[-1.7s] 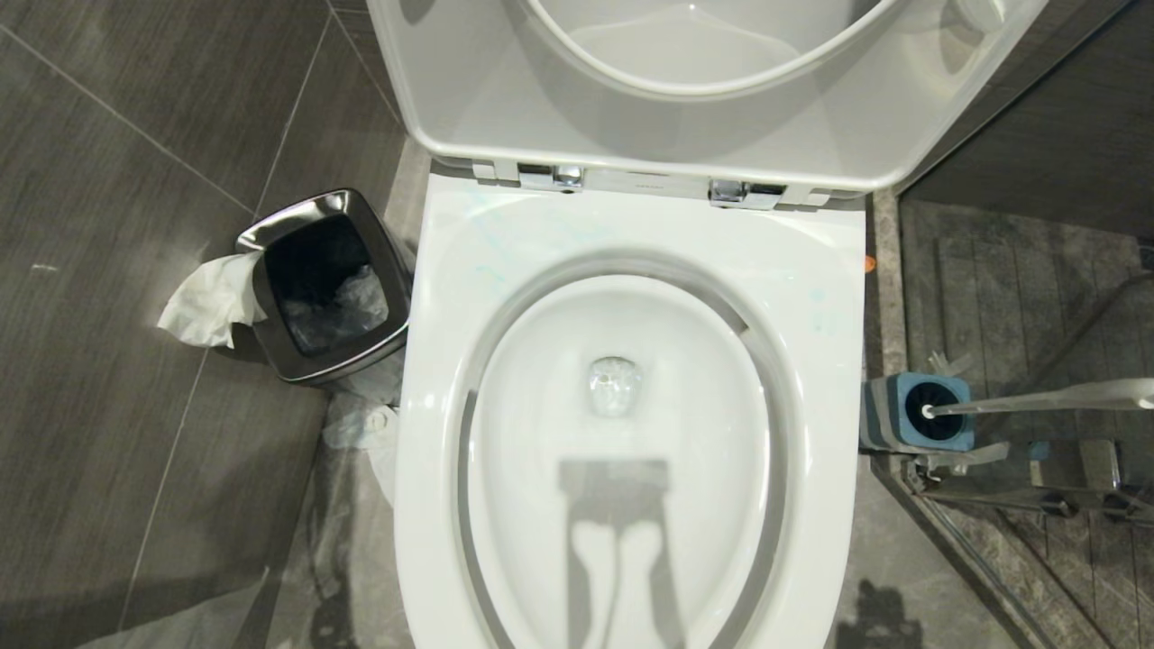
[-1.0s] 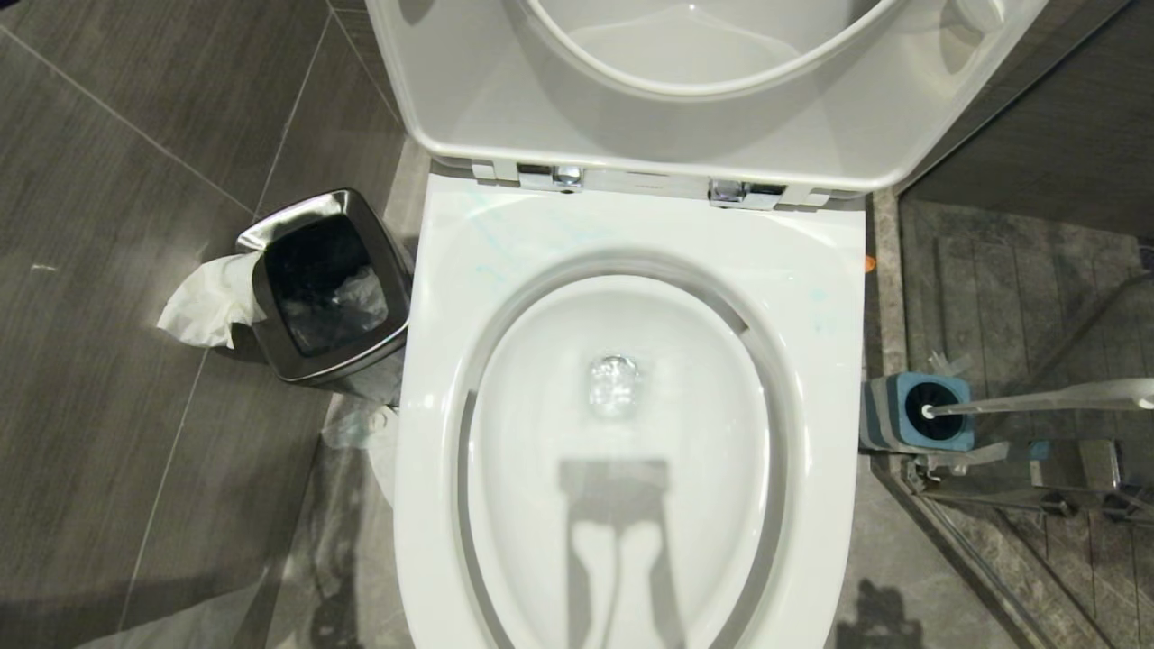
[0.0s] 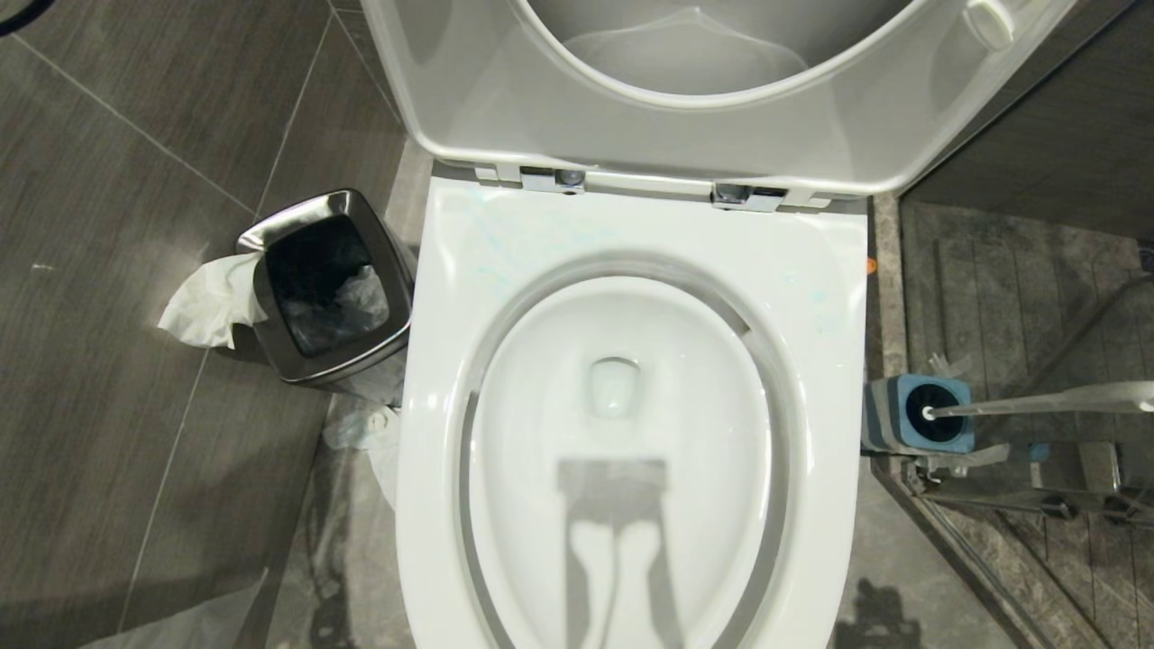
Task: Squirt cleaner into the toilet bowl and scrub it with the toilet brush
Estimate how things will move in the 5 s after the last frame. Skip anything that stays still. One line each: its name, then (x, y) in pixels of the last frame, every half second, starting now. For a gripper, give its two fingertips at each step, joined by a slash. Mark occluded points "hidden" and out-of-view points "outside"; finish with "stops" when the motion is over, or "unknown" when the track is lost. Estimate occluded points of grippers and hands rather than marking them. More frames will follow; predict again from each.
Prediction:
white toilet lid: (707, 40) (707, 41) (708, 42) (712, 45) (716, 47) (724, 53) (736, 61) (725, 85) (718, 91) (711, 95) (703, 99)
white toilet seat: (700, 85) (700, 85) (701, 85) (703, 86) (706, 88) (710, 90) (710, 94) (695, 111) (702, 204) (710, 302) (718, 400)

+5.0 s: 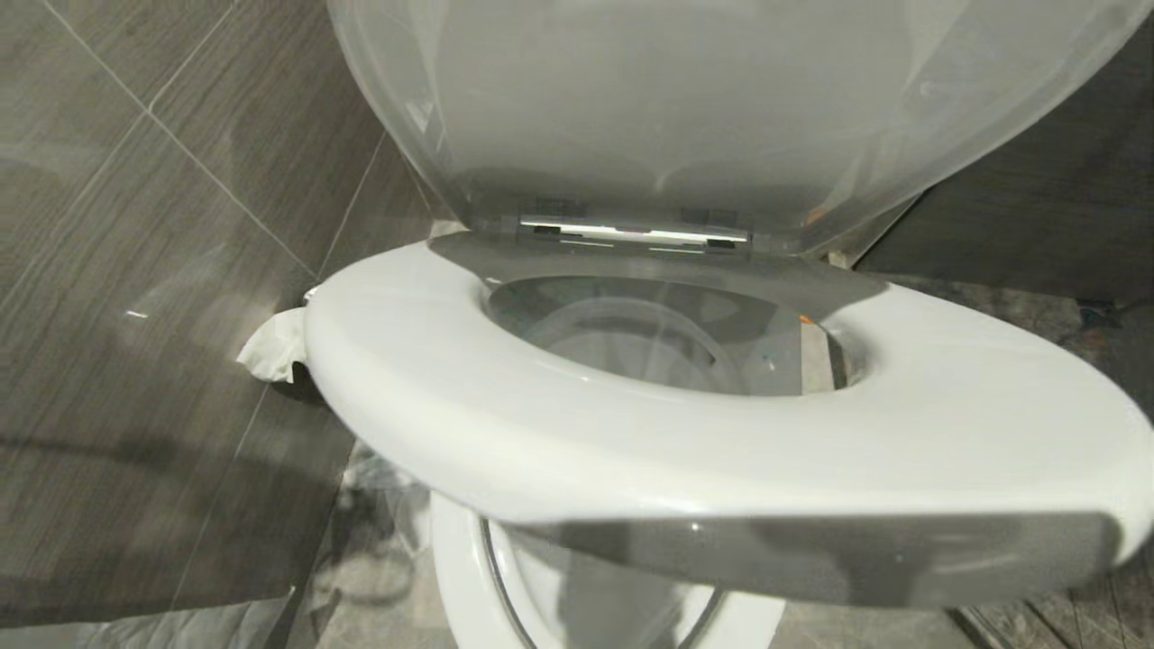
white toilet lid: (703, 99) (682, 125) (661, 174) (652, 207) (650, 224) (648, 240) (648, 256) (645, 281) (643, 309) (640, 332) (639, 354)
white toilet seat: (718, 400) (673, 378) (644, 373) (637, 388) (635, 403) (634, 416) (633, 428) (632, 438) (631, 445) (631, 450) (631, 455)
robot's left gripper: outside outside outside outside outside outside (618, 87)/(621, 90) (686, 259)/(690, 263) (725, 378)/(729, 382) (740, 539)/(743, 544) (739, 586)/(743, 591)

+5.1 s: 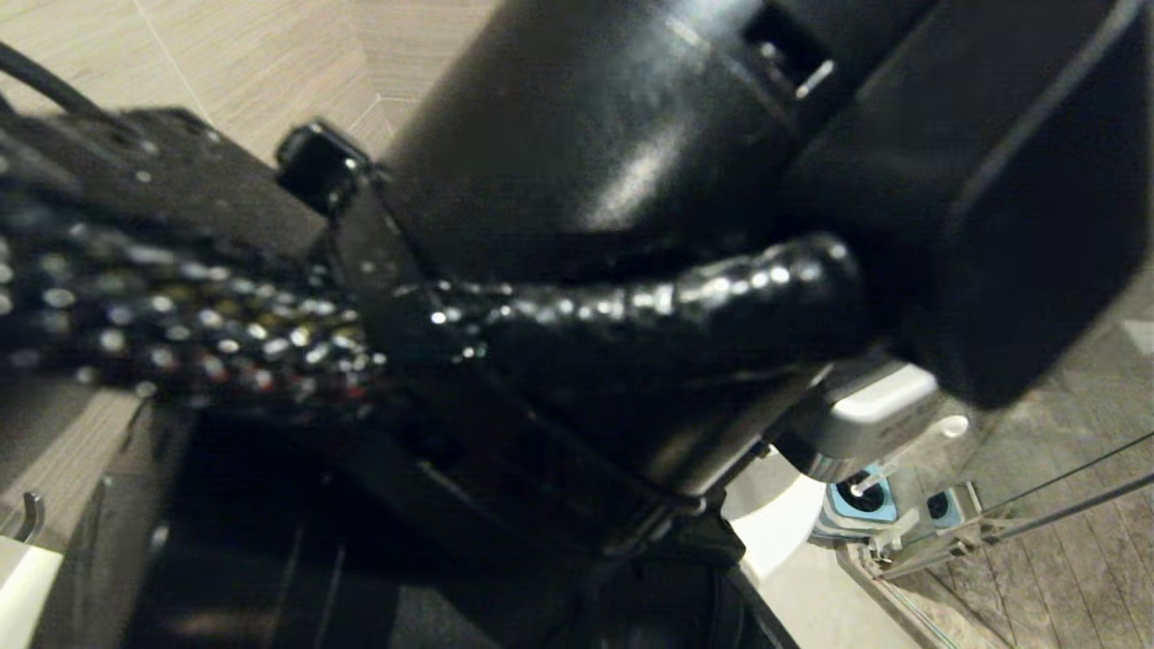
white toilet lid: (638, 357) (637, 370) (637, 384) (637, 390) (637, 395) (637, 401) (634, 428) (626, 466) (621, 476) stops
white toilet seat: (631, 456) (629, 460) (629, 463) (629, 465) (629, 467) (627, 469) (627, 472) (624, 479) (619, 485) stops
robot's left gripper: (739, 582)/(743, 587) (733, 545)/(737, 550) (731, 501)/(735, 506) (695, 459)/(699, 463) (663, 388)/(667, 391) (633, 310)/(636, 312) (589, 433)/(591, 436) (601, 535)/(603, 538) (636, 551)/(638, 554) (626, 587)/(628, 589) (620, 601)/(622, 603)

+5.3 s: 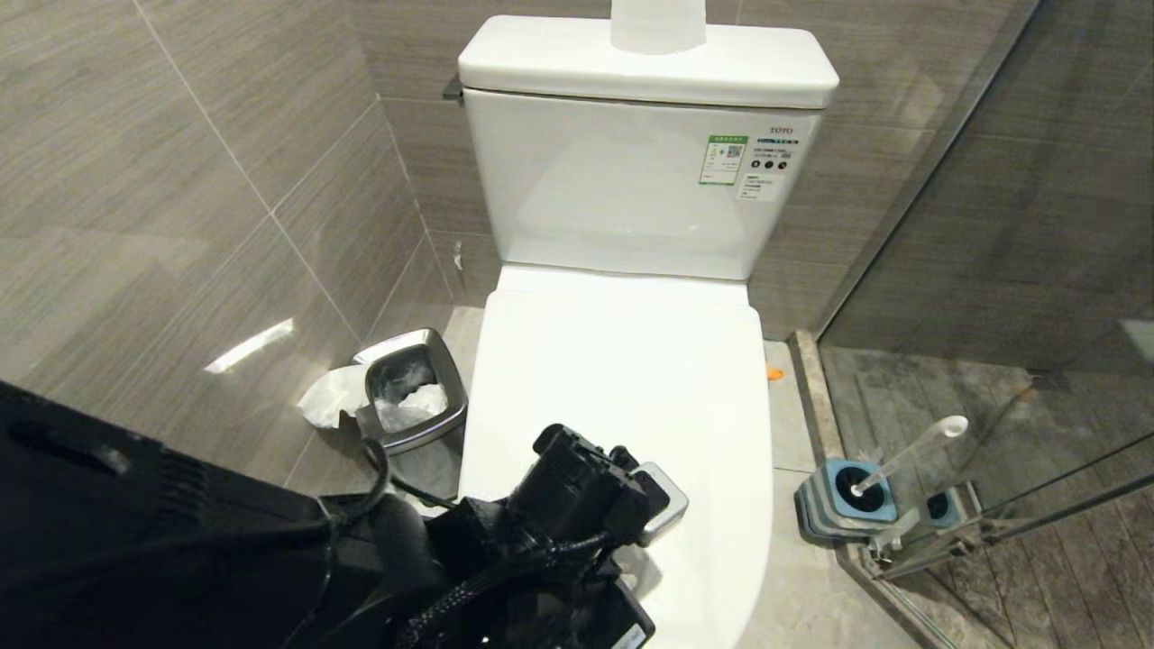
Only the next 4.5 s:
robot's left gripper: (623, 578)/(624, 580) (609, 484)/(611, 486) (576, 313)/(579, 314) (500, 196)/(503, 196) (371, 148)/(374, 148) outside outside outside stops

